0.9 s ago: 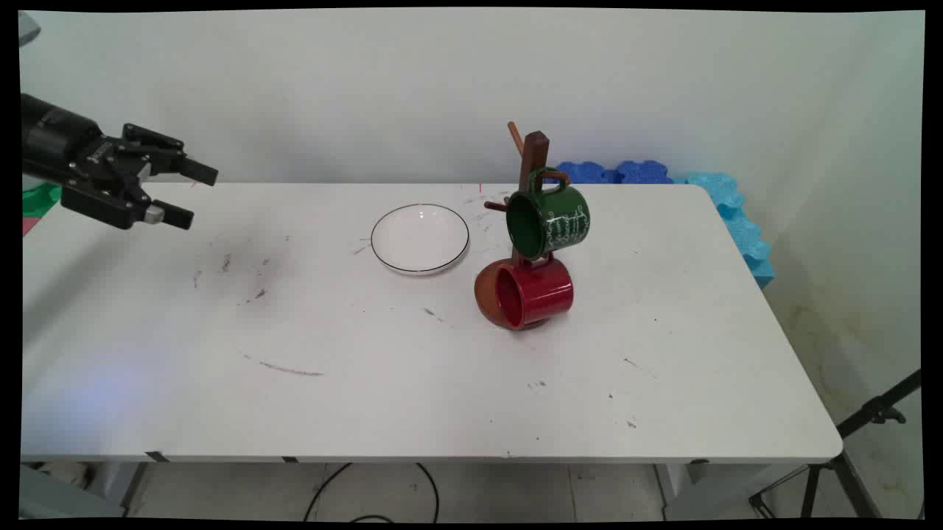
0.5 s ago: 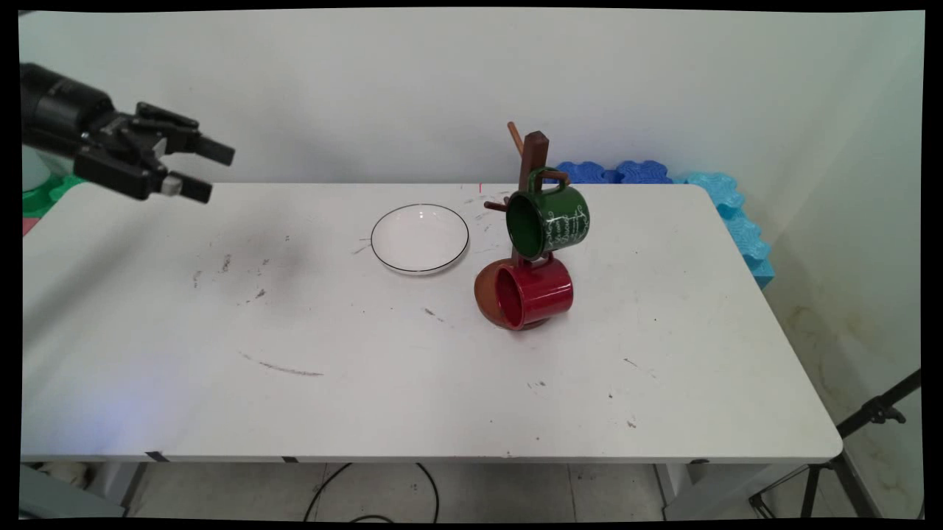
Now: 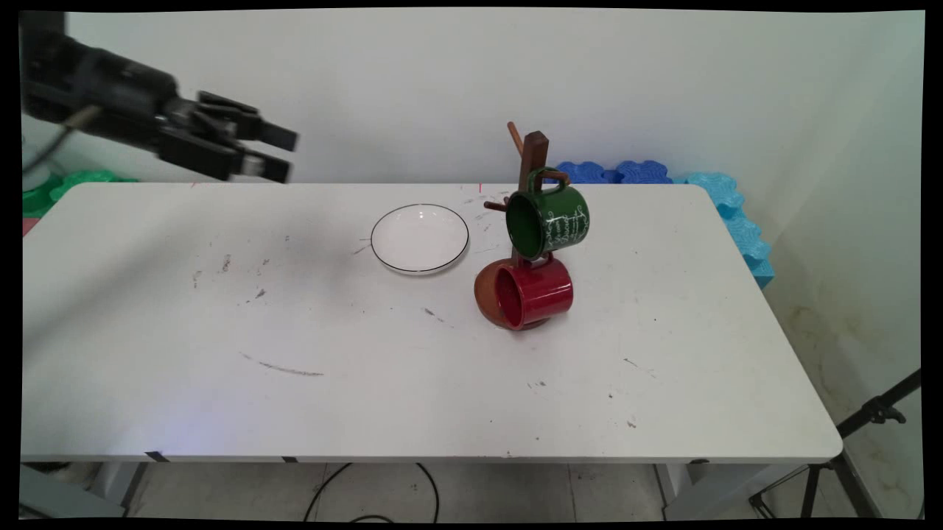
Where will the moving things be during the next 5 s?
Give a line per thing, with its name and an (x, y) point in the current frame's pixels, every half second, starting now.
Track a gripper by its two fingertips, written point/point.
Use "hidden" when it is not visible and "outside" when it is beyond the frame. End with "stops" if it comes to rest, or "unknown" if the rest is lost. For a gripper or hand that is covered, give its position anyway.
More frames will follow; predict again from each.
green mug with white lettering: (548, 218) (548, 218) (548, 218) (548, 218) (548, 218) (548, 218) (550, 217) (562, 216) (570, 217) (578, 213) (576, 212)
black robot gripper: (289, 174)/(296, 143) (388, 200)/(378, 166) (469, 217)/(445, 183) (524, 237)/(492, 204) (559, 252)/(525, 219) (581, 255)/(548, 222) (589, 248)/(563, 224) (588, 242)/(581, 233) (592, 241)/(585, 232) (589, 236)/(583, 227) (585, 236)/(580, 227)

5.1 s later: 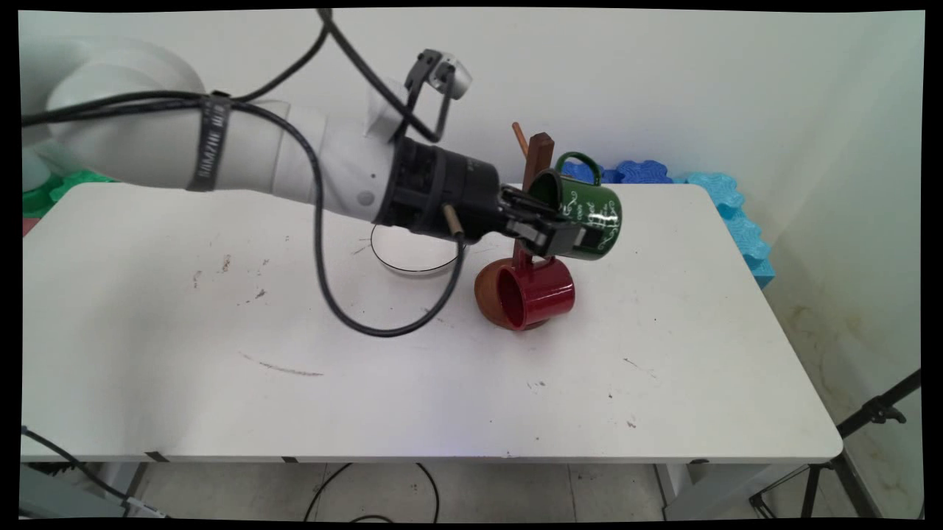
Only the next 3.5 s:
green mug with white lettering: (576, 212) (515, 227) (454, 236) (394, 243) (377, 255) (381, 269) (385, 283) (390, 292)
black robot gripper: (585, 236)/(579, 227) (517, 256)/(514, 246) (453, 266)/(452, 256) (390, 273)/(390, 264) (370, 283)/(372, 274) (373, 294)/(375, 285) (376, 305)/(378, 296) (380, 312)/(381, 303)

